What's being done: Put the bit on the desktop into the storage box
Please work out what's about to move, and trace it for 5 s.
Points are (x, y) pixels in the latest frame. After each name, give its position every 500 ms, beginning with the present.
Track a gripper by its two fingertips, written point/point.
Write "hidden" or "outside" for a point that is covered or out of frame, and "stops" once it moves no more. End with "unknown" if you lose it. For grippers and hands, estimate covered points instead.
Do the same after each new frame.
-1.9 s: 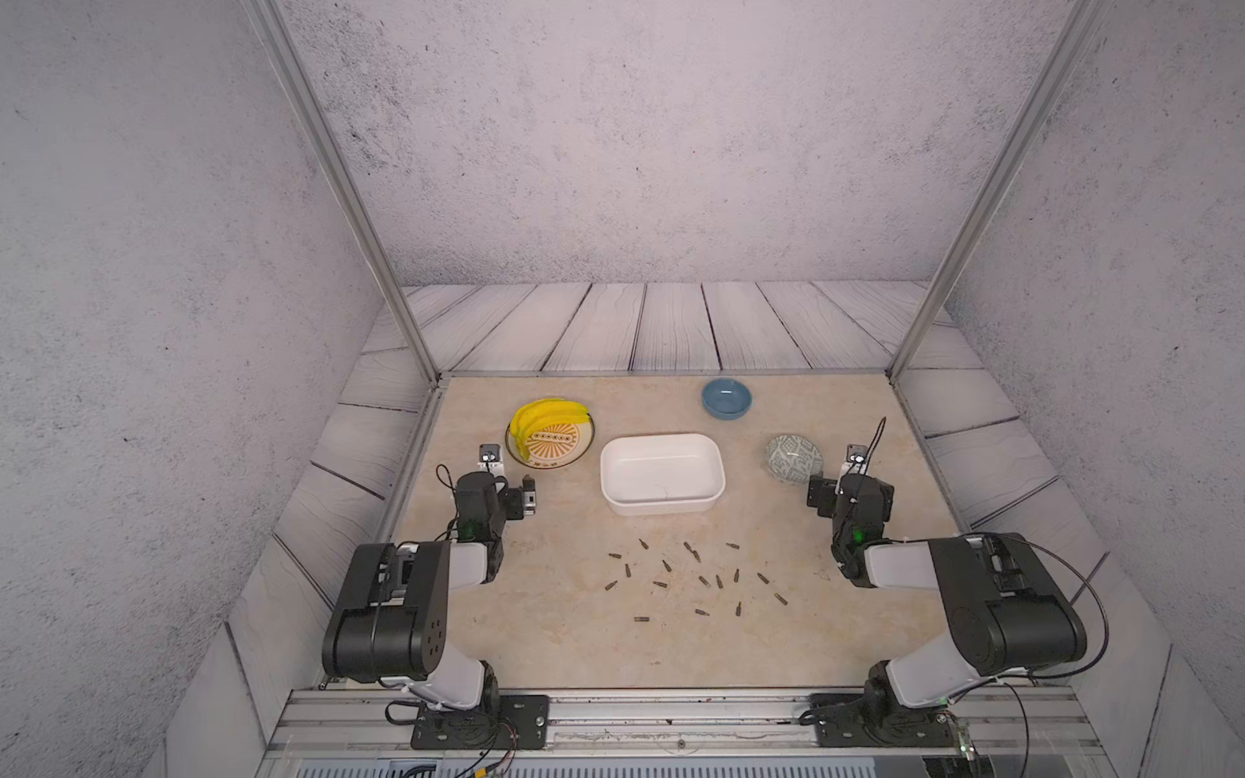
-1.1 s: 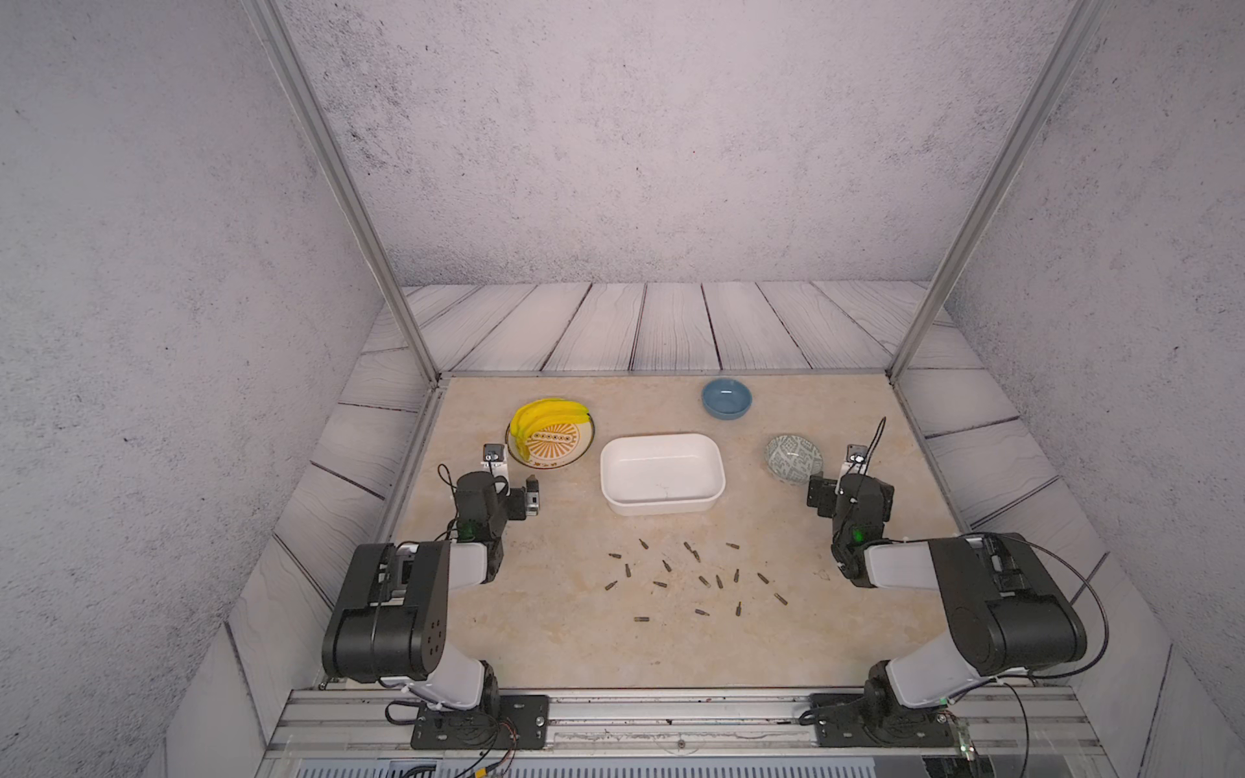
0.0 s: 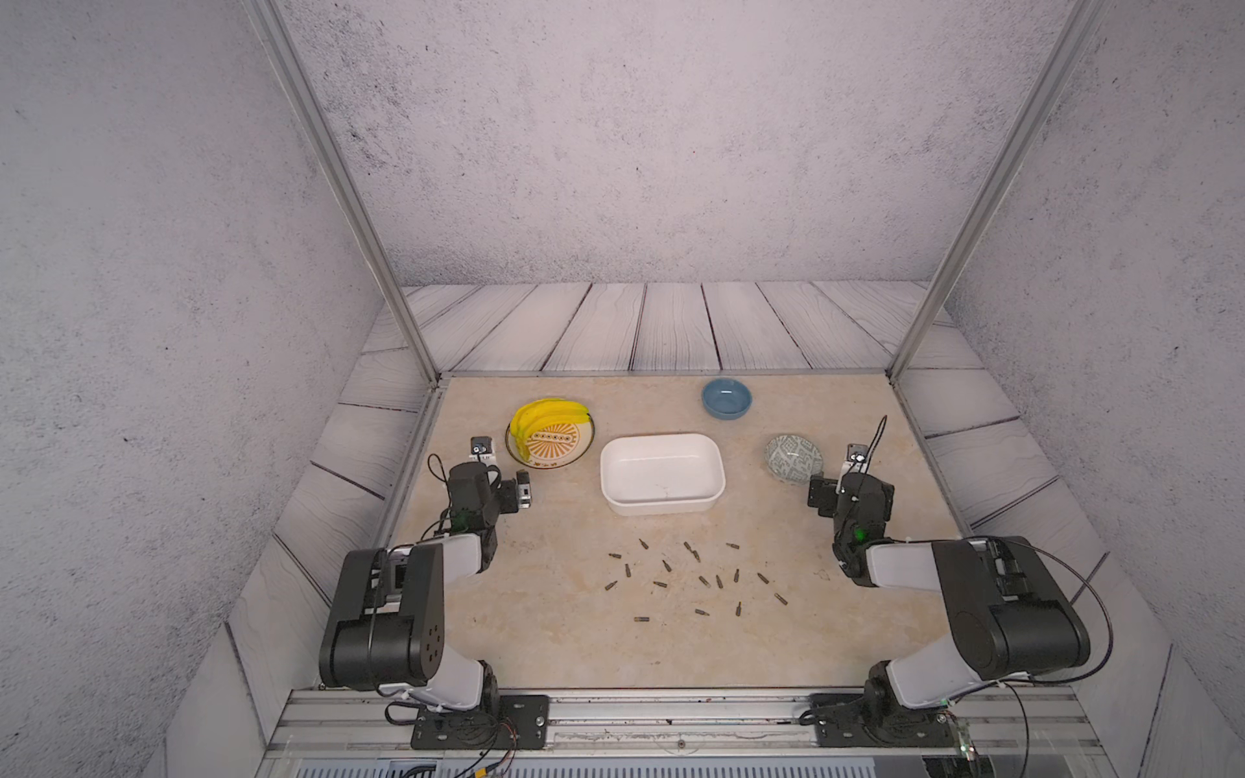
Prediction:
robot's left gripper: (474, 477)/(521, 472) (477, 465)/(528, 458) (506, 498)/(556, 491) (517, 520)/(566, 514) (520, 526)/(569, 521) (527, 535)/(576, 532) (536, 544)/(585, 543) (541, 546)/(590, 547) (544, 550)/(593, 551) (548, 558)/(596, 559) (553, 573)/(600, 576)
robot's right gripper: (822, 475)/(872, 481) (811, 424)/(865, 427) (755, 534)/(800, 527) (745, 577)/(779, 572) (742, 580)/(769, 576) (750, 579)/(774, 576) (753, 579)/(772, 577) (755, 580)/(768, 579) (760, 581)/(764, 580) (761, 580)/(763, 580) (738, 511)/(740, 511)

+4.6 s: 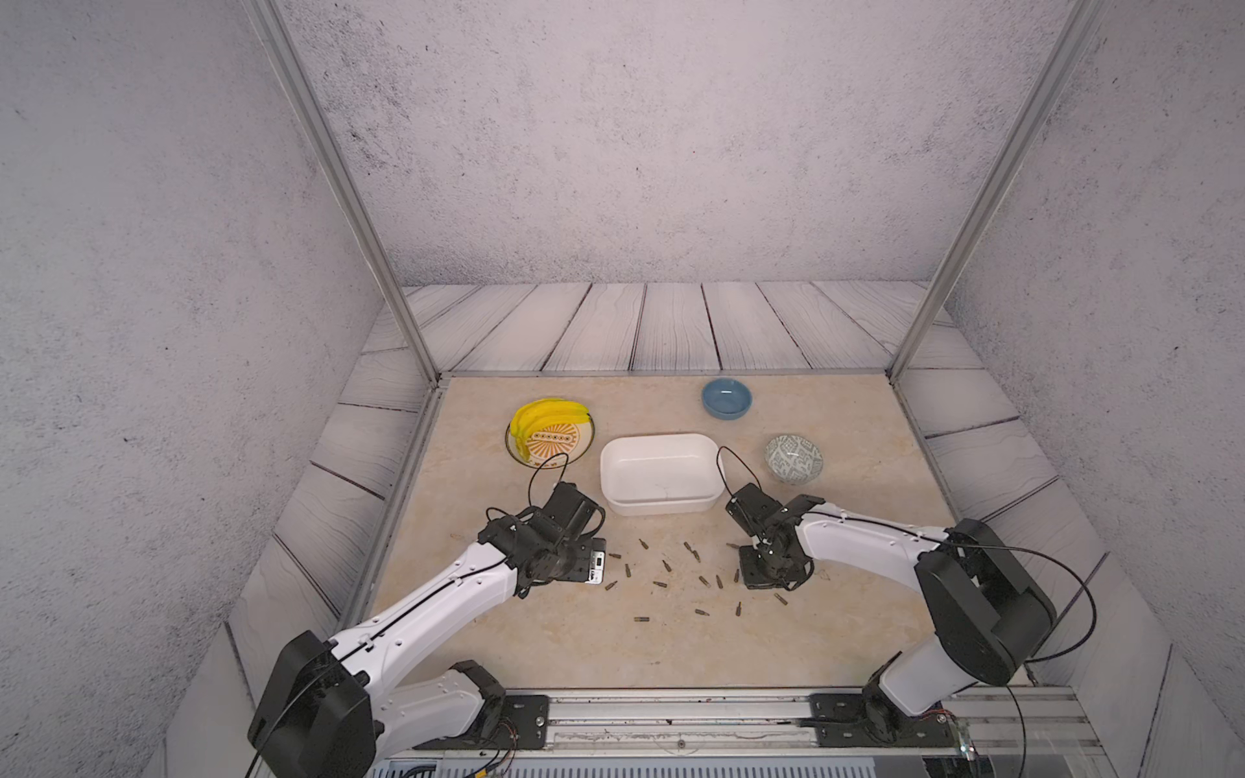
robot's left gripper: (548, 560)/(597, 561) (554, 576)/(601, 579) (568, 588)/(608, 596) (585, 579)/(620, 588) (592, 583)/(614, 589) (600, 584)/(613, 588) (608, 585)/(610, 586) (609, 586)/(611, 587) (629, 525)/(631, 526) (638, 481)/(640, 482) (623, 479)/(643, 486)
robot's right gripper: (763, 581)/(765, 581) (724, 489)/(726, 489) (684, 470)/(685, 470) (670, 477)/(699, 469) (686, 462)/(717, 454) (700, 469)/(732, 461) (726, 485)/(760, 479) (754, 523)/(790, 518) (764, 555)/(800, 554) (768, 589)/(804, 591) (767, 596)/(794, 598)

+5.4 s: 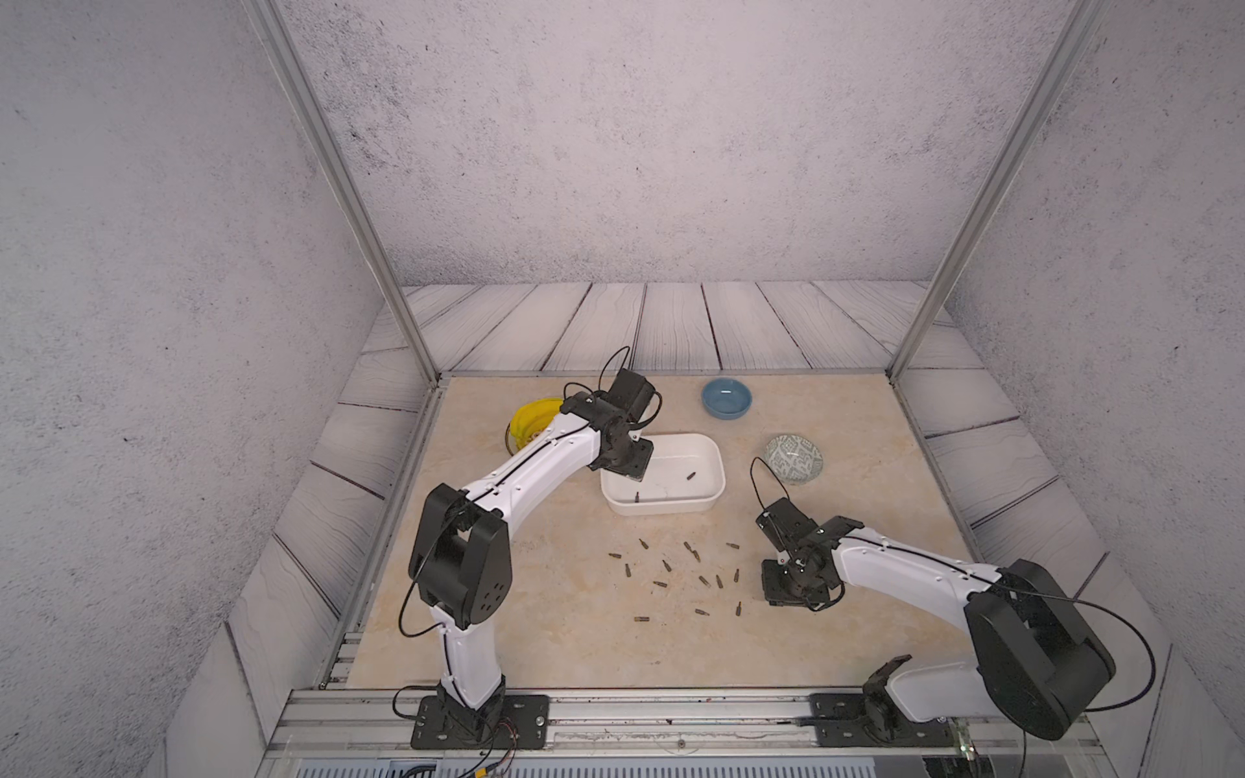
robot's left gripper: (616, 461)/(640, 469) (605, 477)/(630, 485) (590, 495)/(616, 502) (577, 531)/(604, 538) (579, 546)/(606, 554) (582, 580)/(609, 588) (584, 597)/(611, 609) (612, 604)/(635, 622) (628, 612)/(646, 628) (638, 614)/(649, 625) (642, 619)/(645, 621)
robot's right gripper: (771, 598)/(788, 599) (778, 600)/(790, 600) (780, 601)/(787, 600) (782, 601)/(784, 600) (777, 581)/(779, 581) (715, 469)/(716, 469) (687, 470)/(688, 470) (706, 463)/(733, 459) (734, 469)/(762, 466) (742, 471)/(770, 468) (744, 489)/(773, 486)

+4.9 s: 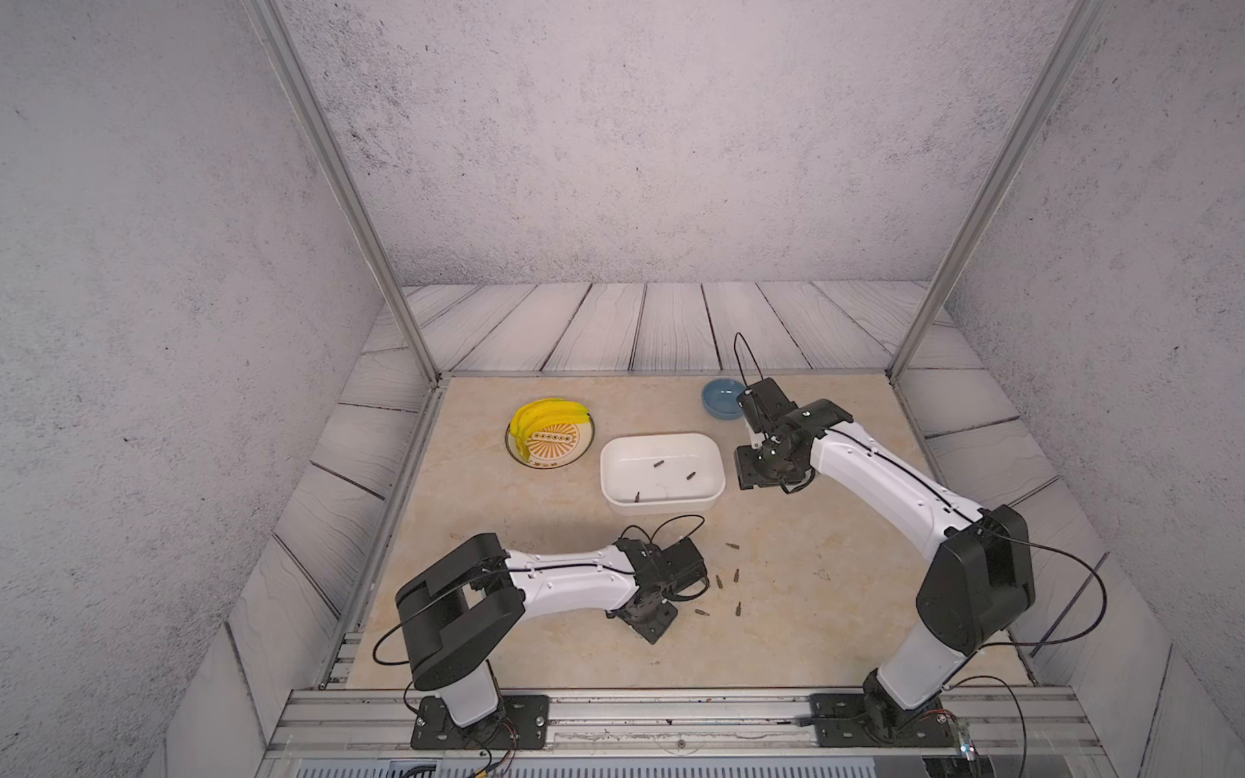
robot's left gripper: (642, 619)/(645, 622) (643, 617)/(646, 619) (649, 560)/(652, 562) (639, 457)/(641, 459) (631, 467)/(646, 475) (611, 453)/(630, 461) (600, 471)/(619, 479) (589, 489)/(609, 496) (586, 516)/(606, 522) (589, 531)/(610, 538) (599, 546)/(619, 553)
robot's right gripper: (742, 479)/(770, 476) (755, 520)/(784, 518) (758, 532)/(788, 531) (753, 550)/(781, 549) (737, 557)/(764, 554) (726, 546)/(750, 542) (724, 550)/(742, 546) (727, 550)/(736, 548) (731, 546)/(733, 546) (732, 547)/(734, 547) (725, 511)/(726, 511)

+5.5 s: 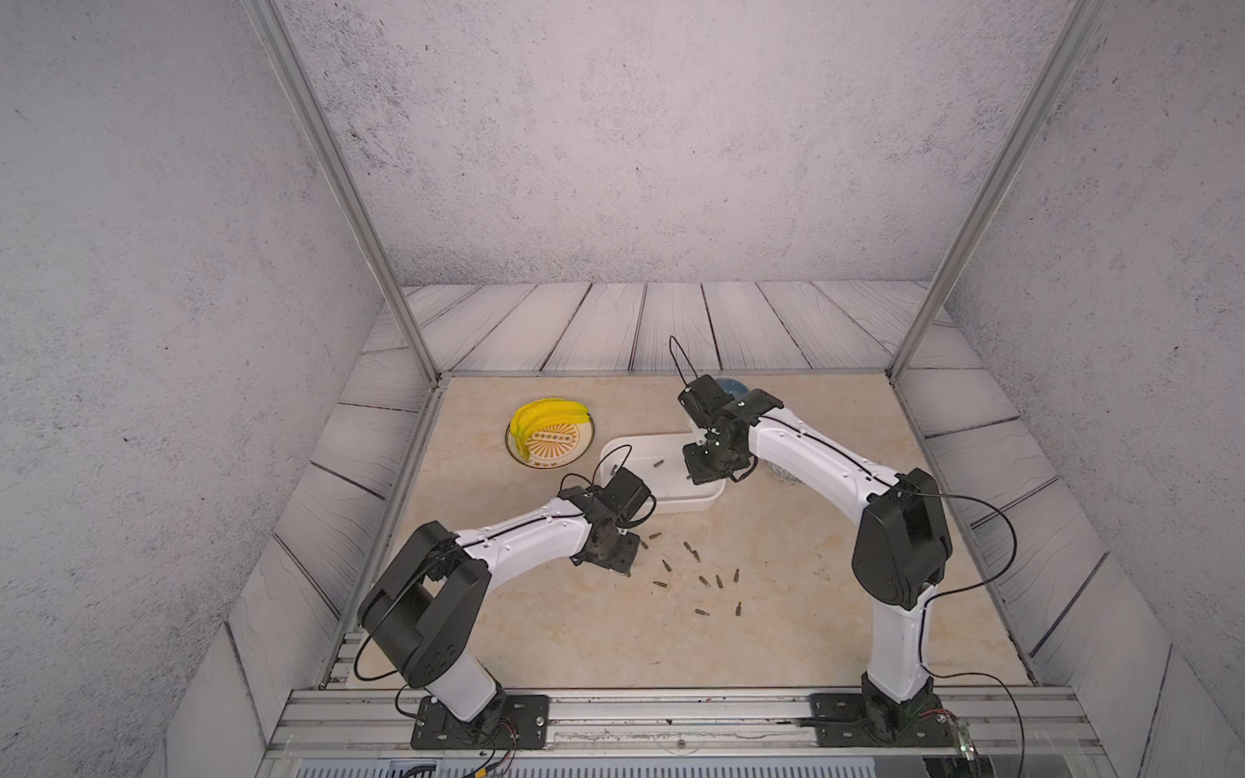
small dark metal bit: (628, 570) hidden hidden hidden hidden hidden hidden (624, 525) stops
robot's left gripper: (604, 553)/(624, 561) (609, 560)/(629, 568) (613, 566)/(633, 574) (622, 568)/(628, 571) (625, 569)/(628, 570) (628, 566)/(630, 567) (637, 534)/(639, 535) (637, 469)/(639, 470) (606, 488)/(629, 497) (595, 508)/(619, 516) (591, 515)/(615, 523)
robot's right gripper: (704, 474)/(705, 473) (714, 484)/(723, 482) (718, 490)/(726, 488) (722, 495)/(730, 493) (731, 514)/(743, 512) (731, 528)/(759, 522) (740, 544)/(768, 539) (742, 545)/(771, 541) (743, 573)/(770, 569) (731, 580)/(753, 576) (731, 578)/(744, 576)

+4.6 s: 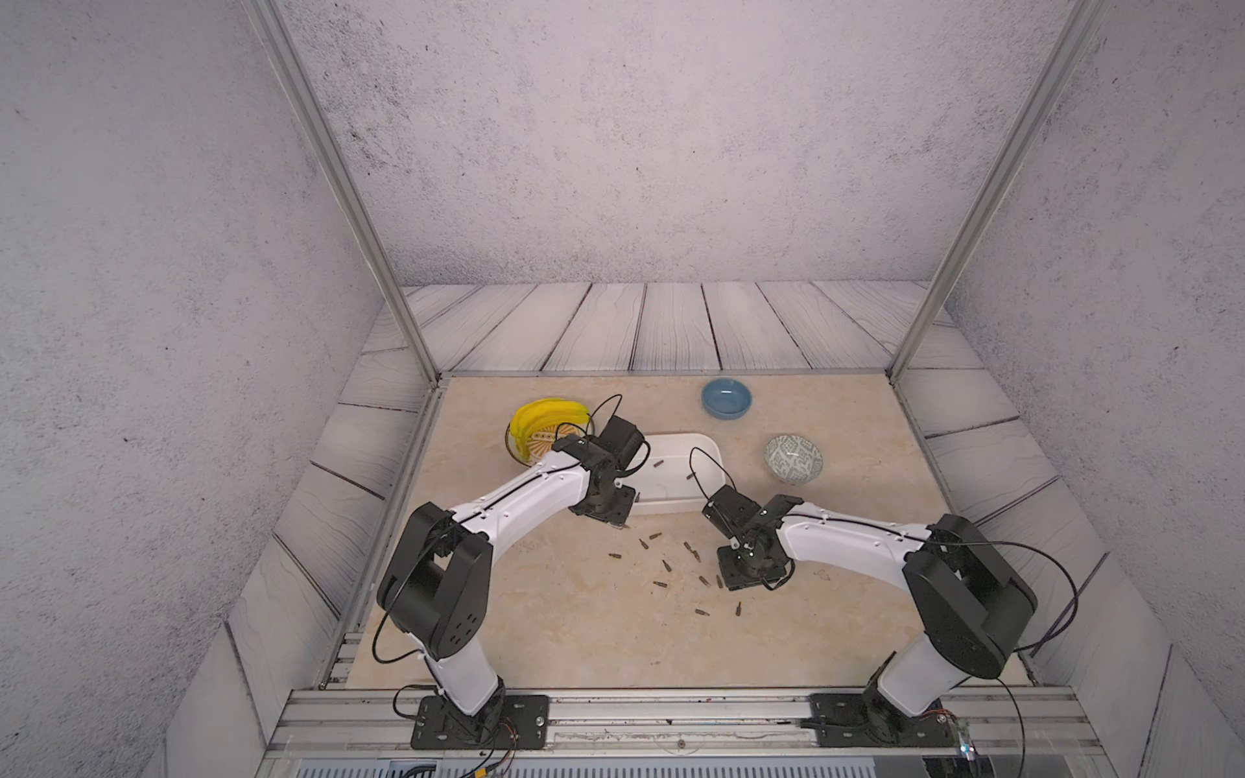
robot's left gripper: (595, 509)/(619, 517) (591, 516)/(615, 523) (587, 524)/(611, 532) (581, 535)/(605, 542) (580, 545)/(604, 551) (585, 547)/(607, 555) (595, 550)/(615, 559) (600, 551)/(619, 561) (610, 550)/(619, 555) stops
robot's right gripper: (731, 580)/(752, 576) (731, 578)/(743, 576) (732, 579)/(737, 578) (733, 578)/(736, 578) (732, 537)/(734, 536) (708, 462)/(709, 461) (697, 479)/(711, 476) (701, 482)/(715, 478) (707, 484)/(721, 481) (713, 482)/(728, 479) (738, 495)/(754, 491)

